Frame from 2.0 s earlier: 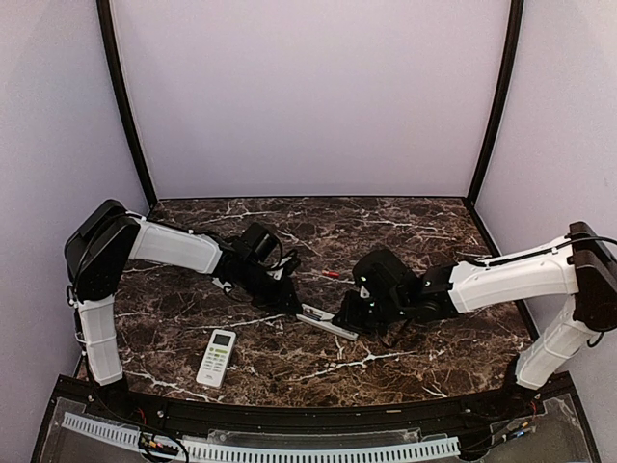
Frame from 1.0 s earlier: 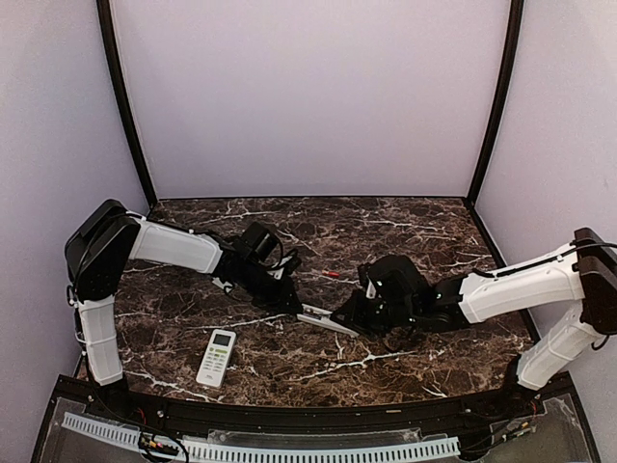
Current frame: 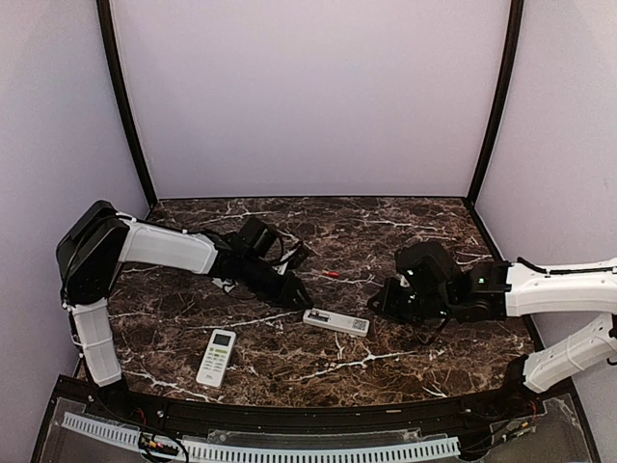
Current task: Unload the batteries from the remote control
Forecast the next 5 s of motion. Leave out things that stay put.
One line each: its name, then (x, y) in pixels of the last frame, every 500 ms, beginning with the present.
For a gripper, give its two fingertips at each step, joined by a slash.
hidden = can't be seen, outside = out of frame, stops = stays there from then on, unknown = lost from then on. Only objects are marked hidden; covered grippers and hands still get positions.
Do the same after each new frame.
slim white remote with open battery compartment: (335, 322) (335, 322) (335, 322) (335, 321) (331, 322) (331, 323) (331, 323) (329, 323) (325, 321) stops
dark battery: (320, 316) (320, 316) (320, 317) (319, 318) (327, 332) (332, 337) (332, 337) (334, 334) (340, 326) hidden (340, 313)
thin clear-handled screwdriver: (369, 305) (375, 310) (381, 313) (386, 313) (390, 314) (386, 316) (370, 316) (357, 313) hidden hidden (348, 296)
robot's left gripper: (303, 307)/(311, 306) (311, 292)/(322, 292) (312, 303)/(323, 303) (317, 308)/(327, 310) (317, 327)/(327, 330) (314, 344)/(325, 346) (301, 316)/(314, 316) (245, 251)/(259, 248) (229, 240)/(243, 238) (239, 247)/(252, 245) (276, 287)/(290, 296)
robot's right gripper: (370, 303)/(374, 304) (379, 311)/(383, 313) (378, 313)/(382, 315) (382, 314)/(386, 316) (390, 314)/(394, 315) (387, 315)/(391, 317) (369, 316)/(373, 317) (349, 308)/(353, 309) (325, 308)/(329, 308) (315, 317)/(319, 317) (358, 293)/(362, 294)

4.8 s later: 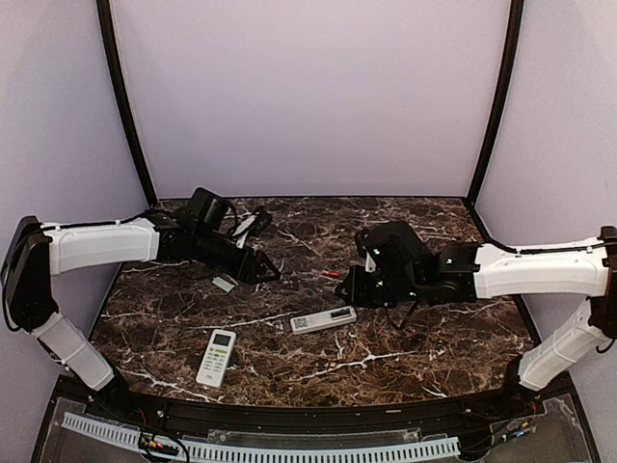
thin clear-handled screwdriver: (338, 292) (368, 305) stops
robot's left gripper: (265, 271)/(279, 276) (289, 302)/(303, 316) (288, 318)/(303, 333) (290, 321)/(303, 335) stops
robot's right gripper: (338, 291)/(342, 292) (371, 304)/(375, 305) (369, 302)/(372, 303) (367, 305)/(371, 305) (368, 304)/(372, 305) (372, 305)/(376, 306) (369, 306)/(373, 307) (366, 308)/(370, 308) (367, 301)/(371, 302) (368, 307)/(372, 308) (373, 305)/(376, 306)

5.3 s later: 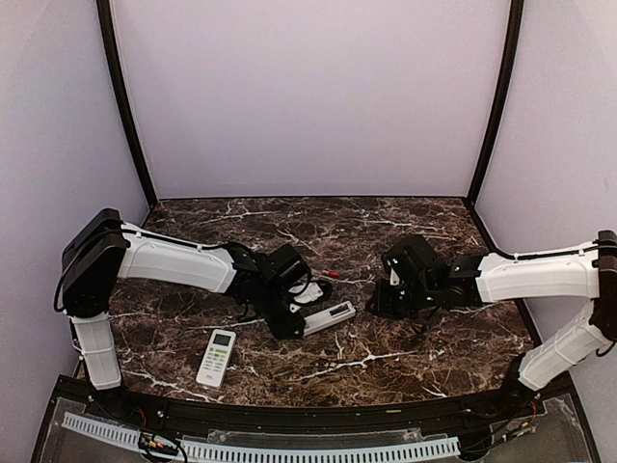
dark battery: (339, 311) (339, 311) (339, 311) (339, 311) (339, 311) (339, 311) (339, 311) (338, 309) (353, 328) stops
thin clear-handled screwdriver: (366, 307) (363, 304) (362, 305) (362, 305) (362, 306) (362, 307) (362, 308) (360, 306) (351, 310) (352, 308) (356, 301)
robot's right gripper: (368, 306)/(372, 307) (364, 303)/(368, 303) (363, 304)/(367, 305) (365, 305)/(369, 306) (364, 305)/(368, 306) (363, 307)/(367, 307) (362, 309)/(366, 310) (360, 307)/(364, 308) (351, 311)/(354, 312) (352, 309)/(355, 311) (356, 300)/(359, 302)

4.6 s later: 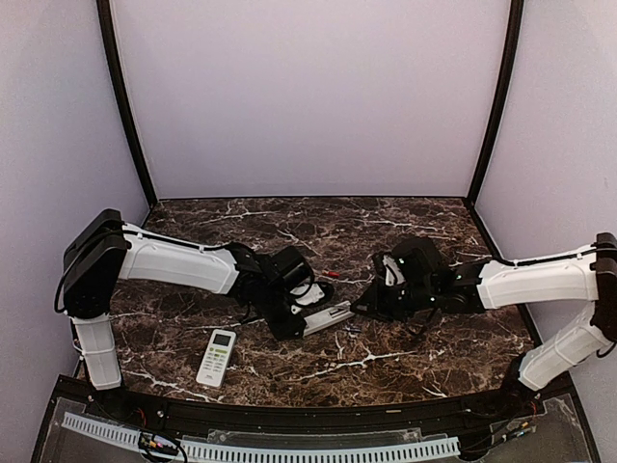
thin clear-handled screwdriver: (352, 308) (358, 298) (373, 299) (374, 304) (373, 313) (366, 323) stops
robot's left gripper: (292, 323)/(299, 334) (287, 312)/(302, 333) (286, 282)/(307, 302) (273, 272)/(299, 276) (259, 263)/(285, 263) (254, 262)/(280, 262) (212, 294)/(239, 293) (201, 337)/(234, 338) (205, 343)/(237, 347) (207, 344)/(234, 349) (208, 336)/(231, 338)
robot's right gripper: (352, 308)/(356, 309) (358, 298)/(361, 299) (375, 298)/(378, 299) (378, 301)/(381, 302) (374, 307)/(381, 309) (372, 306)/(389, 312) (370, 292)/(398, 299) (372, 288)/(404, 295) (376, 287)/(408, 295) (376, 287)/(408, 295) (378, 281)/(409, 290)

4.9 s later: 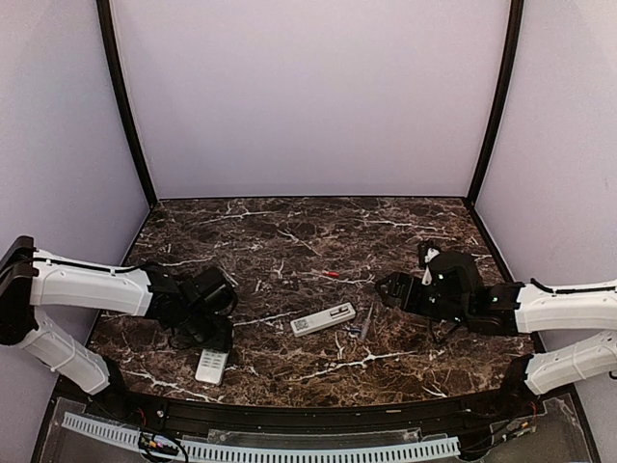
white remote with display and green buttons: (215, 355) (242, 292) (264, 255) (262, 253) (271, 252) (285, 265) (294, 295) (281, 303) (279, 302) (276, 301) (259, 258)
robot's left gripper: (208, 341)/(231, 344) (233, 272)/(250, 269) (268, 232)/(267, 233) (270, 227)/(264, 230) (269, 227)/(264, 230) (236, 213)/(247, 212) (229, 227)/(246, 218) (255, 277)/(269, 270) (266, 289)/(277, 284) (274, 289)/(277, 287) (246, 247)/(247, 244)
robot's right gripper: (377, 284)/(408, 292) (359, 259)/(378, 258) (281, 278)/(291, 260) (255, 288)/(264, 268) (251, 286)/(256, 275) (276, 283)/(289, 274) (289, 331)/(307, 317) (282, 328)/(300, 313) (281, 329)/(299, 312) (280, 330)/(305, 307) (298, 269)/(332, 263)

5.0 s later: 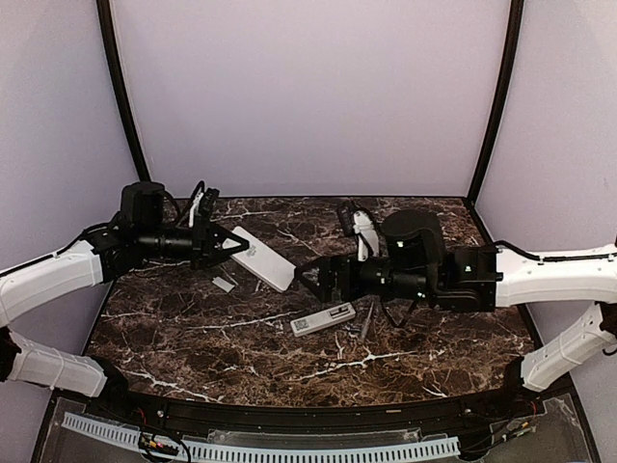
white remote with display and green buttons: (258, 258) (262, 244) (261, 242) (258, 243) (257, 243) (255, 244) (254, 245) (251, 243) (250, 244) (252, 247) (255, 252)
robot's left gripper: (246, 249)/(248, 246) (248, 227)/(247, 226) (247, 229)/(245, 229) (246, 229)/(244, 229) (243, 229)/(241, 230) (242, 232)/(240, 232) (241, 232)/(238, 233) (238, 230)/(235, 230) (238, 230)/(235, 231) (239, 233)/(236, 233) (240, 236)/(237, 237)
robot's right gripper: (295, 273)/(330, 265) (281, 261)/(301, 263) (278, 261)/(292, 263) (282, 259)/(290, 261) (282, 264)/(287, 264) (284, 269)/(288, 268) (283, 272)/(287, 270) (268, 271)/(283, 267) (272, 266)/(278, 265) (276, 272)/(280, 271) (279, 278)/(282, 277)

